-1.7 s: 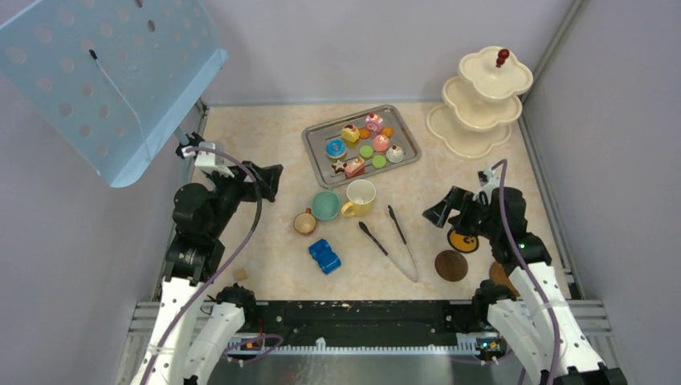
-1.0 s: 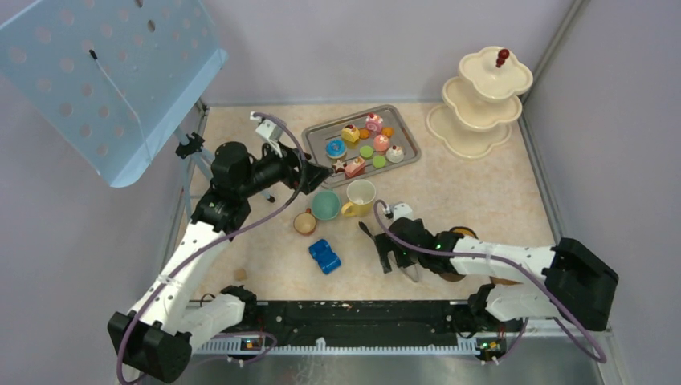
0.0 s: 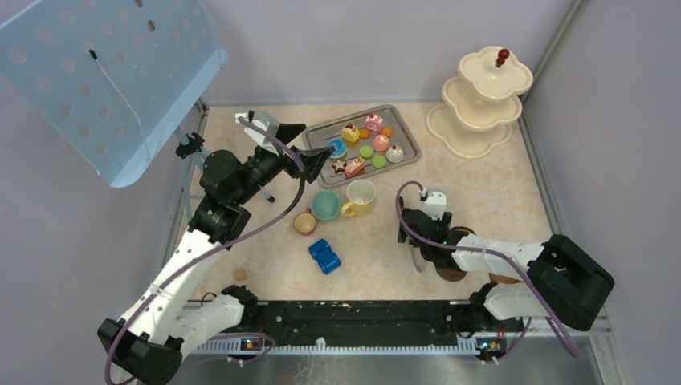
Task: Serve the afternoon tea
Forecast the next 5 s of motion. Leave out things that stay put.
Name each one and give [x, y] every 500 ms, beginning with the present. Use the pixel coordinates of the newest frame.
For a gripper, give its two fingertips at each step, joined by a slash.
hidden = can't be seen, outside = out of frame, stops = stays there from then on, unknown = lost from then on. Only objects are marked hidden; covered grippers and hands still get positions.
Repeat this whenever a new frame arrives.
metal tongs with black tips: [413, 233] [413, 228] [413, 216] [412, 214] [409, 212] [411, 210] [416, 197] [412, 170] [409, 161] stops
robot's right gripper: [404, 228]/[431, 230] [400, 227]/[430, 229] [404, 208]/[426, 210] [397, 213]/[426, 214] [397, 207]/[421, 209] [402, 214]/[420, 214] [408, 202]/[426, 201] [408, 176]/[425, 174] [403, 171]/[420, 168] stops

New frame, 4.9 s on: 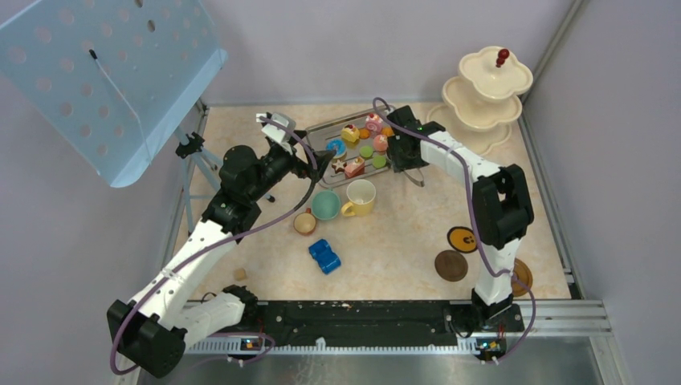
metal tongs with black tips: [405, 158] [434, 159] [462, 160] [493, 152] [497, 153] [495, 153] [493, 152] [491, 151] [490, 152] [481, 163] [433, 158]
robot's right gripper: [402, 169]/[416, 166] [411, 162]/[426, 160] [456, 173]/[471, 174] [486, 161]/[500, 164] [490, 158]/[503, 162] [485, 161]/[498, 165] [482, 162]/[495, 166] [481, 159]/[493, 162] [478, 157]/[495, 161] [474, 167]/[489, 171] [425, 179]/[439, 180]

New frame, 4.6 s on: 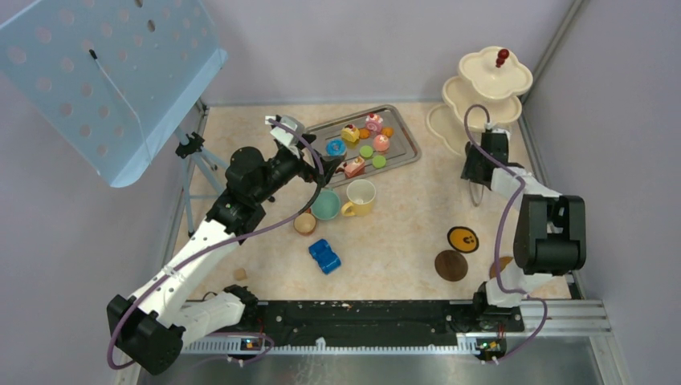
metal tongs with black tips: [478, 167] [415, 155] [401, 151] [396, 155] [393, 154] [398, 155] [417, 145] [426, 136] [435, 130] [427, 132] [412, 138]
robot's right gripper: [467, 174]/[482, 178] [407, 169]/[421, 168] [394, 156]/[409, 155] [390, 162]/[405, 159] [387, 162]/[402, 158] [389, 163]/[401, 160] [409, 150]/[422, 149] [421, 143]/[433, 146] [430, 133]/[441, 136] [427, 136]/[442, 139] [423, 144]/[438, 146]

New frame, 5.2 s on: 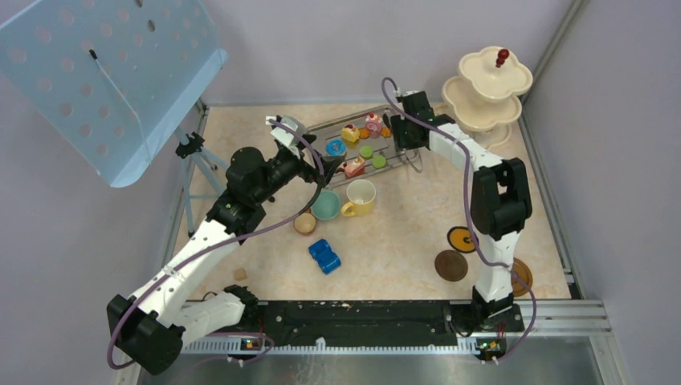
metal tongs with black tips: [404, 140] [395, 135] [390, 137] [396, 142] [421, 156] [448, 167] [457, 167] [461, 167] [460, 172] [458, 175] [455, 166]
pink swirl cake: [373, 122] [373, 122] [373, 122] [379, 124] [409, 131] [443, 137] hidden hidden hidden [454, 150] [451, 143]
robot's right gripper: [400, 146]/[415, 143] [390, 131]/[404, 124] [389, 143]/[401, 135] [393, 144]/[397, 141] [418, 156]/[423, 155] [451, 177]/[458, 177] [457, 171]/[463, 171] [461, 170]/[467, 170] [455, 179]/[461, 180] [452, 176]/[458, 176] [448, 170]/[459, 172]

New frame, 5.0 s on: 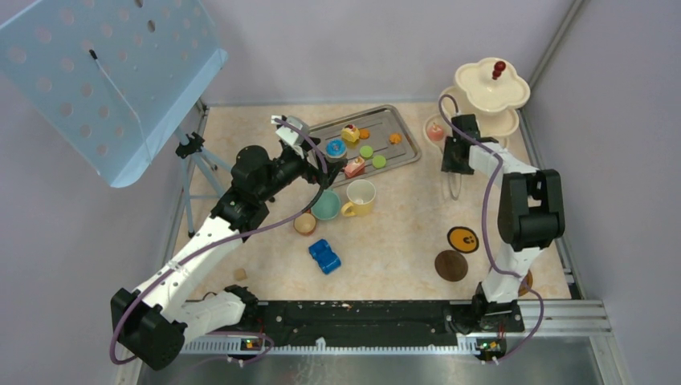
metal tongs with black tips: [454, 165] [450, 167] [428, 158] [393, 143] [375, 139] [375, 146] [375, 149] [399, 157] [444, 177] [468, 186] [470, 181]
yellow cake: [350, 134] [350, 134] [350, 134] [350, 134] [350, 134] [350, 134] [351, 134] [379, 135] [434, 147] [467, 155] [473, 149]
robot's right gripper: [448, 170]/[460, 172] [444, 172]/[460, 173] [420, 166]/[435, 164] [386, 147]/[398, 140] [369, 147]/[380, 139] [373, 156]/[382, 150] [371, 156]/[378, 151] [392, 154]/[401, 150] [447, 189]/[458, 189] [467, 184]/[478, 187] [465, 184]/[475, 186]

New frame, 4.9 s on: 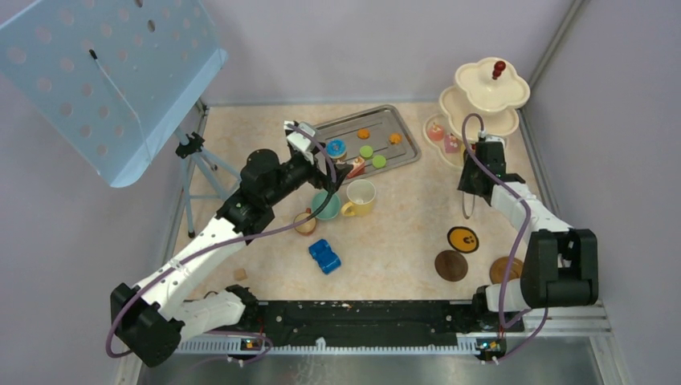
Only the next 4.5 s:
metal tongs with black tips: [470, 181] [468, 183] [467, 185] [465, 186] [450, 194] [410, 179] [389, 162] [379, 169] [377, 174] [378, 177]
robot's left gripper: [326, 145]/[352, 164] [327, 146]/[352, 165] [326, 145]/[352, 165] [326, 145]/[352, 165] [326, 145]/[352, 165] [326, 145]/[352, 165] [324, 144]/[351, 164] [310, 137]/[340, 155] stops
robot's right gripper: [465, 184]/[475, 186] [464, 187]/[474, 189] [463, 188]/[473, 190] [459, 189]/[474, 192] [443, 197]/[458, 198] [401, 182]/[414, 177] [384, 170]/[394, 161] [379, 177]/[389, 167] [377, 182]/[387, 170] [378, 189]/[388, 176]

